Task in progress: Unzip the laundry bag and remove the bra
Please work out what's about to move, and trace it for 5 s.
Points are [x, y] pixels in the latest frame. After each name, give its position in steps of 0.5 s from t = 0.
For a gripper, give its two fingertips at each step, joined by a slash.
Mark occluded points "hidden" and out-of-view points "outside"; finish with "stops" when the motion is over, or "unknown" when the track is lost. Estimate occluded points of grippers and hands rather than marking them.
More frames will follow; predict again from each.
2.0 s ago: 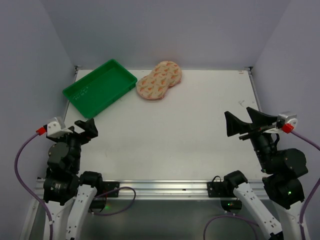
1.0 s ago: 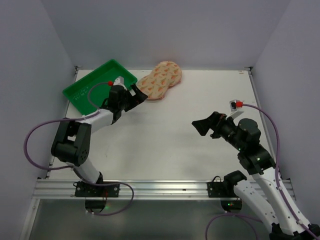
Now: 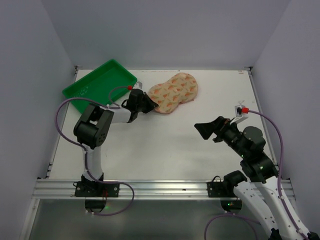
pink patterned mesh laundry bag: [173, 93] [170, 117] [166, 115] [166, 115] [166, 115] [169, 120] [169, 125] [160, 121] stops
robot's left gripper: [157, 105]/[157, 105] [138, 113]/[145, 114] [140, 99]/[154, 95] [161, 127]/[173, 120] [168, 127]/[174, 123] [173, 128]/[173, 128] [148, 127]/[153, 132] [133, 111]/[149, 114] [133, 126]/[148, 125] [140, 120]/[157, 123] [139, 126]/[155, 130]
robot's right gripper: [196, 124]/[208, 124] [194, 125]/[208, 125] [193, 125]/[207, 126] [194, 125]/[208, 125] [196, 127]/[209, 126] [195, 128]/[209, 127] [194, 129]/[208, 129] [190, 129]/[203, 129] [187, 128]/[200, 128] [190, 128]/[204, 129] [190, 129]/[203, 131]

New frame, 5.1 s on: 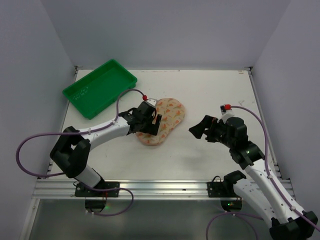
pink patterned mesh laundry bag: [160, 121] [159, 122] [141, 132] [138, 133] [147, 127] [155, 121] stops
robot's left gripper: [140, 126]/[156, 131] [164, 108]/[179, 115] [143, 121]/[156, 131] [123, 128]/[140, 123] [129, 128]/[145, 125] [148, 106]/[161, 115] [141, 137]/[153, 132] [151, 137]/[159, 131] [160, 130]/[160, 130] [161, 126]/[161, 126] [160, 128]/[160, 128]
robot's right gripper: [190, 129]/[203, 131] [194, 127]/[207, 131] [194, 129]/[208, 133] [188, 130]/[200, 133] [185, 132]/[197, 134] [183, 137]/[194, 137] [183, 135]/[194, 135] [181, 137]/[192, 136] [173, 143]/[185, 142] [169, 142]/[178, 139] [166, 137]/[174, 135]

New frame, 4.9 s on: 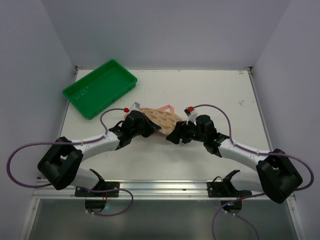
pink patterned mesh laundry bag: [155, 119] [155, 119] [155, 119] [155, 119] [158, 119] [164, 114] [163, 113] [165, 114] [172, 121] [188, 137] [189, 137]
robot's left gripper: [160, 128]/[160, 128] [160, 127]/[160, 127] [160, 128]/[160, 128] [159, 127]/[159, 127] [156, 127]/[156, 127] [154, 120]/[165, 116] [157, 133]/[164, 128] [157, 129]/[157, 129] [153, 120]/[156, 120] [145, 126]/[157, 120] [160, 129]/[164, 127]
robot's right gripper: [166, 137]/[175, 135] [166, 136]/[173, 134] [169, 135]/[171, 135] [171, 134]/[171, 134] [179, 137]/[179, 137] [174, 139]/[174, 139] [165, 134]/[165, 134] [178, 134]/[178, 134] [175, 136]/[175, 136] [162, 132]/[162, 132] [161, 133]/[161, 133]

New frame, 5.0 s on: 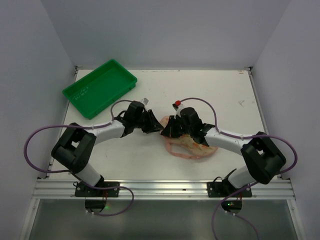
pink patterned mesh laundry bag: [189, 137] [177, 130] [165, 120] [158, 114] [157, 117] [156, 118] [158, 118] [179, 125] [181, 125] [181, 125] [173, 124]
robot's left gripper: [160, 129]/[163, 128] [151, 122]/[151, 122] [137, 116]/[137, 116] [140, 110]/[152, 105] [142, 132]/[151, 126] [147, 131]/[147, 131] [144, 132]/[144, 132] [144, 112]/[155, 108] [147, 131]/[156, 128] [153, 132]/[153, 132] [150, 141]/[151, 141]
robot's right gripper: [161, 133]/[161, 133] [170, 137]/[170, 137] [184, 137]/[184, 137] [164, 134]/[164, 134] [150, 135]/[151, 135] [156, 140]/[156, 140] [181, 139]/[181, 139] [162, 146]/[162, 146] [159, 142]/[159, 142] [171, 149]/[171, 149] [181, 145]/[182, 145]

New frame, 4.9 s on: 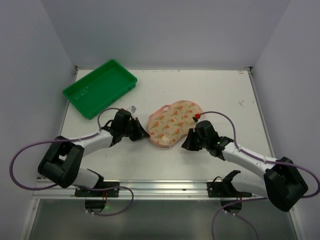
pink patterned mesh laundry bag: [174, 124] [169, 126] [167, 126] [160, 125] [158, 124] [158, 124] [160, 123] [170, 124] [177, 125] stops
robot's left gripper: [150, 136]/[150, 136] [148, 136]/[160, 134] [143, 121]/[154, 121] [146, 138]/[156, 137] [139, 126]/[150, 122] [144, 122]/[151, 119] [156, 108]/[161, 106] [198, 101]/[208, 100] [178, 94]/[192, 97] [148, 94]/[159, 98] [150, 105]/[157, 108]
robot's right gripper: [182, 146]/[182, 146] [175, 129]/[190, 130] [170, 123]/[184, 124] [157, 116]/[169, 115] [168, 100]/[184, 97] [183, 115]/[200, 113] [188, 114]/[205, 112] [209, 114]/[227, 115] [213, 118]/[231, 120] [201, 122]/[217, 122] [195, 122]/[212, 122]

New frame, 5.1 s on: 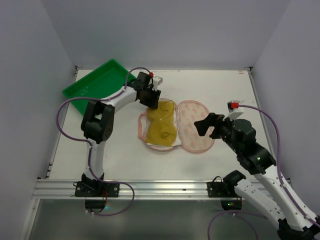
yellow bra: [161, 124] [162, 124] [162, 125] [162, 124] [158, 106] [131, 73] [103, 73] [122, 69] [110, 88] [106, 91] [103, 93]
robot's left gripper: [151, 105]/[157, 108] [151, 105]/[157, 108] [151, 105]/[157, 108] [154, 105]/[154, 105] [152, 81]/[152, 81] [110, 34]/[110, 34] [98, 38]/[98, 38] [104, 60]/[104, 60] [85, 93]/[85, 93] [80, 105]/[85, 96] [86, 81]/[96, 73]
robot's right gripper: [195, 122]/[211, 122] [193, 121]/[209, 121] [193, 121]/[209, 121] [193, 121]/[209, 121] [195, 120]/[211, 120] [197, 118]/[212, 117] [192, 119]/[207, 117] [191, 119]/[206, 118] [187, 121]/[202, 119] [186, 123]/[201, 120] [185, 123]/[200, 121]

